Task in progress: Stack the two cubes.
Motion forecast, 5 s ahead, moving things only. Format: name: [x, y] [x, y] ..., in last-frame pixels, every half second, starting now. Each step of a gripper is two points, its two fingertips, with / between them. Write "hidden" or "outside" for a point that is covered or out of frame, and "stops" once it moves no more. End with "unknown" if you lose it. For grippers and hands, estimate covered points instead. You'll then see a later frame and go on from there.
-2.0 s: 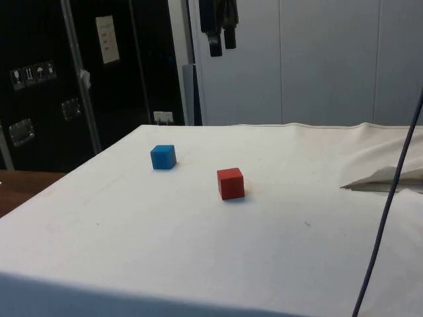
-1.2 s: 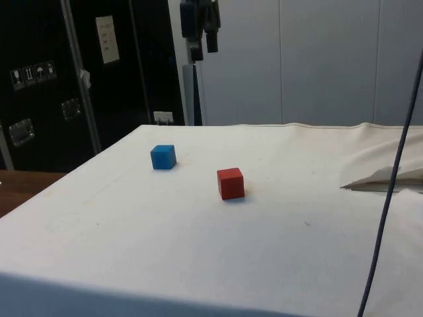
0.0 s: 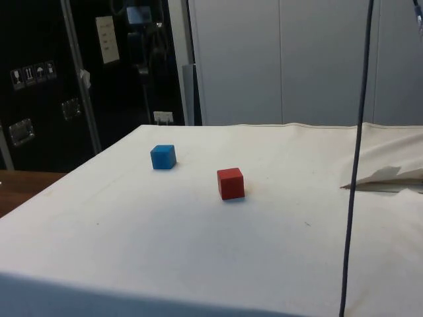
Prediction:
robot gripper: [144, 83]/[163, 73] [133, 93]/[151, 82] [135, 102]/[151, 91] [137, 112]/[152, 101] [141, 121]/[154, 110] [146, 130]/[159, 119] [151, 138]/[163, 128] [153, 149]/[166, 138] [153, 160]/[166, 149] [155, 164]/[165, 154] [154, 158]/[163, 149]

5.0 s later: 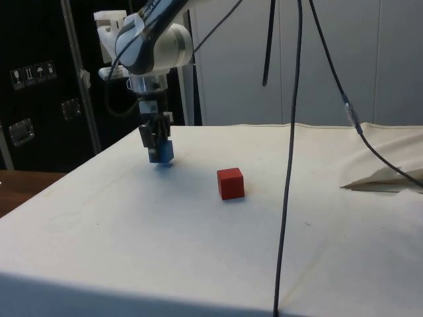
blue cube: [161, 151] [160, 129] [163, 111] [168, 97] [175, 86] [179, 78] [179, 78] [181, 82] [186, 87] [199, 90] [218, 94]
robot gripper: [154, 158]/[163, 149] [153, 136]/[163, 127] [156, 118]/[165, 110] [161, 103]/[170, 96] [169, 93]/[178, 85] [174, 85]/[182, 78] [174, 84]/[182, 77] [176, 89]/[184, 81] [182, 95]/[189, 87] [196, 97]/[201, 90] [215, 102]/[219, 94]

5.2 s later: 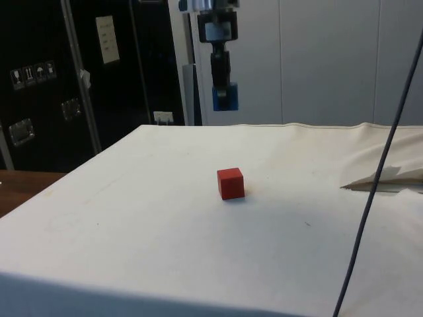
blue cube: [225, 97] [227, 120] [229, 128] [225, 141] [225, 150] [226, 156] [226, 162] stops
robot gripper: [223, 104]/[226, 96] [225, 128]/[227, 119] [227, 137]/[229, 127] [223, 151]/[225, 140] [223, 160]/[225, 149] [224, 166]/[226, 154] [225, 172]/[226, 159] [223, 170]/[226, 154] [220, 154]/[224, 139] [216, 139]/[223, 126] [213, 127]/[222, 116]

